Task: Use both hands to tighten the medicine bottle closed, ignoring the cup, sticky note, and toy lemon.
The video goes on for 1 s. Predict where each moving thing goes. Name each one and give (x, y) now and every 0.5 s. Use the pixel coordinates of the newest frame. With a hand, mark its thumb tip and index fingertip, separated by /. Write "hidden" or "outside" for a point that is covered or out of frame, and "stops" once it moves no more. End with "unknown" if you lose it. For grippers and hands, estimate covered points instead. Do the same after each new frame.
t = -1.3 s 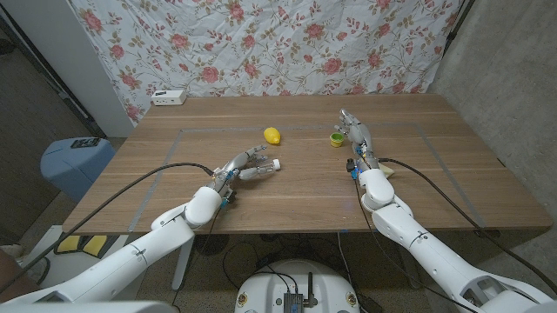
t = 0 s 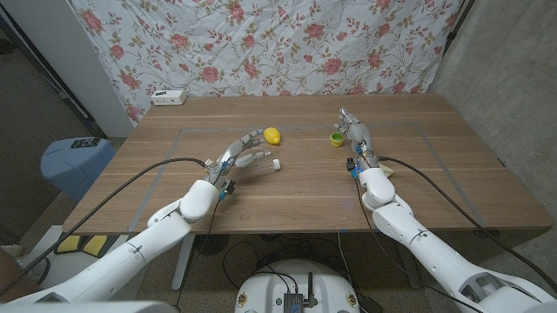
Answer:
left robot hand: (270, 153)/(263, 130) (266, 142)/(258, 122) (261, 133)/(253, 116)

